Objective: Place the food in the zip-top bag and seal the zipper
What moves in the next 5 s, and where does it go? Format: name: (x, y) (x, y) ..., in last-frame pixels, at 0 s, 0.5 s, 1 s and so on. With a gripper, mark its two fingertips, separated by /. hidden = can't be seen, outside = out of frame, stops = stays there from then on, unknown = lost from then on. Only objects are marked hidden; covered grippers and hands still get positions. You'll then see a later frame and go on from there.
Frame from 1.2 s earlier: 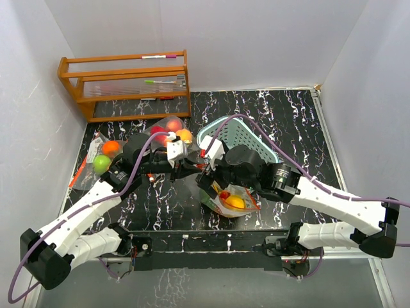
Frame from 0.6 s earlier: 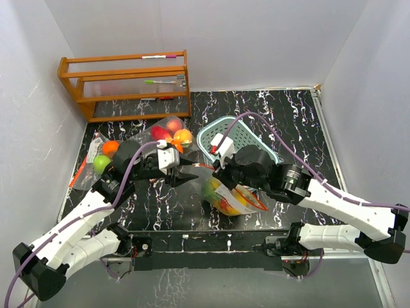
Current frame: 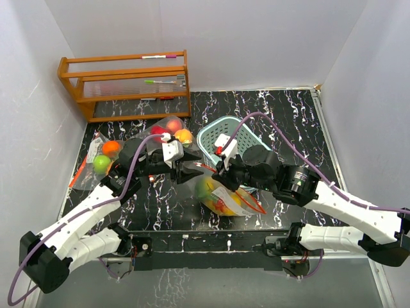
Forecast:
zip-top bag with mixed yellow, green and red food: (225, 194) (226, 194) (227, 194) (225, 194) (222, 193) (204, 186) (203, 189) (206, 191) (208, 191) (207, 188) (199, 180)
robot's left gripper: (201, 159)/(204, 172) (206, 164)/(207, 165) (206, 166)/(206, 167) (205, 166)/(205, 167) (205, 167)/(205, 168) (204, 164)/(204, 165) (207, 168)/(207, 169) (209, 168)/(208, 173) (210, 165)/(208, 175) (211, 168)/(211, 169) (208, 160)/(208, 161)
robot's right gripper: (212, 176)/(213, 175) (212, 176)/(213, 175) (211, 172)/(216, 163) (198, 172)/(202, 161) (199, 166)/(200, 163) (214, 164)/(216, 162) (216, 169)/(218, 166) (208, 170)/(209, 168) (208, 168)/(210, 166) (209, 168)/(210, 165) (216, 167)/(218, 164)

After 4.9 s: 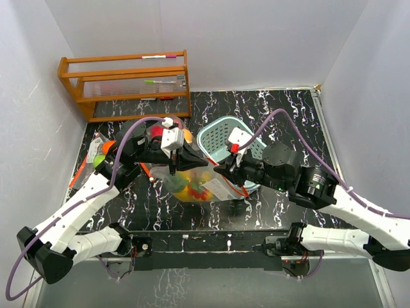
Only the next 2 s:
zip-top bag with mixed yellow, green and red food: (201, 183) (195, 173) (192, 155) (181, 140) (177, 165)
robot's left gripper: (208, 162)/(208, 163) (201, 139)/(201, 140) (185, 114)/(186, 115) (172, 106)/(173, 107) (152, 109)/(178, 115)
robot's right gripper: (215, 167)/(216, 164) (221, 171)/(223, 169) (229, 176)/(231, 174) (224, 179)/(246, 166) (229, 165)/(255, 165)

